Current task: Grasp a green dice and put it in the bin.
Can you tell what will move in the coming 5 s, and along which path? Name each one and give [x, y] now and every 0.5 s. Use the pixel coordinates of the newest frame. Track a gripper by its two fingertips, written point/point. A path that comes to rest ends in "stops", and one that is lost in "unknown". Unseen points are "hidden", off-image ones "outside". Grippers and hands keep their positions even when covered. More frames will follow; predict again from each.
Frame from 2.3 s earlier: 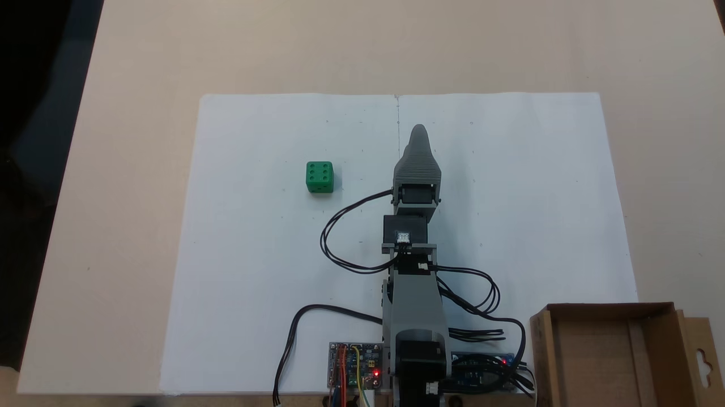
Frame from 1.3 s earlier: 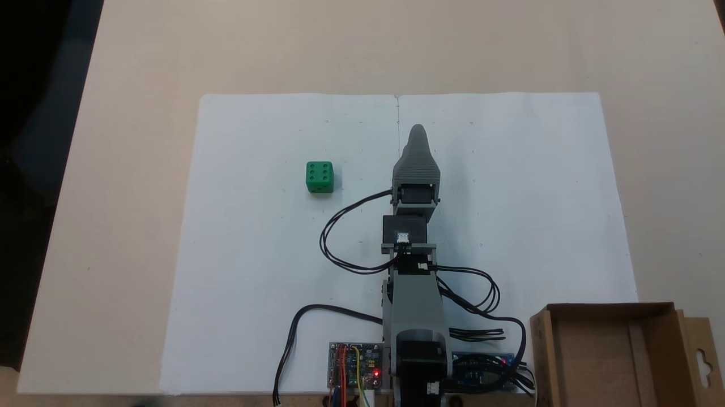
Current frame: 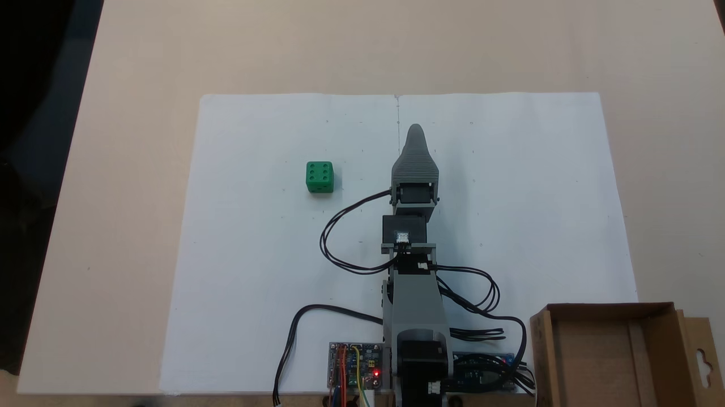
gripper: [417, 125]/[409, 138] [419, 80]/[412, 105] [413, 63]/[405, 102] [380, 97]/[374, 136] [356, 116]/[349, 153] [313, 119]/[310, 156] [305, 127]/[303, 163] [312, 136]/[308, 170] [309, 138]/[306, 172] [308, 144]/[306, 177] [307, 146]/[305, 179]

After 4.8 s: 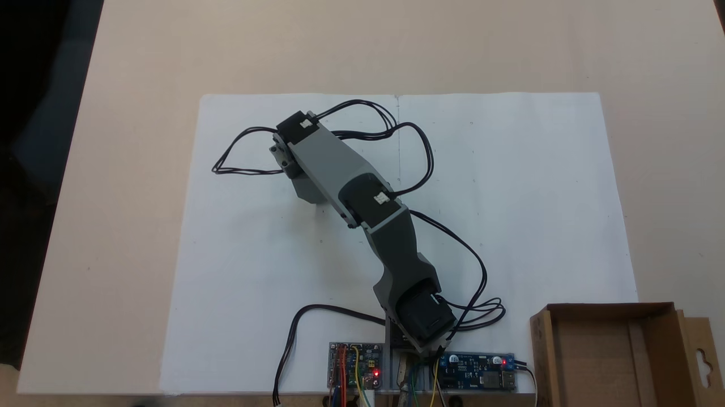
gripper: [305, 147]/[304, 180] [310, 145]/[307, 178] [311, 149]/[309, 181] [311, 152]/[309, 181] [311, 160]/[309, 182] [312, 165]/[311, 183] [362, 124]/[355, 142] [464, 93]/[449, 109] [548, 132]/[528, 146] [621, 192]/[598, 203] outside/[699, 293]

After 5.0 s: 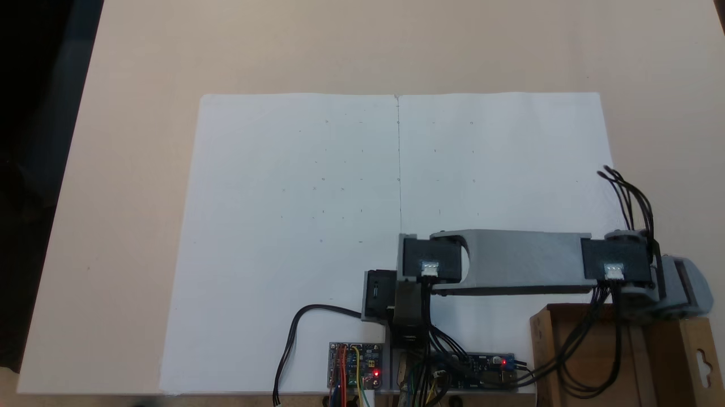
gripper: outside/[699, 297] [712, 373]/[682, 376] [679, 363]/[647, 366] [708, 325]/[657, 337] [683, 137]/[638, 165] [484, 69]/[468, 109] [409, 148]/[405, 183] [409, 155]/[404, 186] [416, 135]/[410, 159] [419, 129]/[413, 147] [421, 128]/[415, 146]

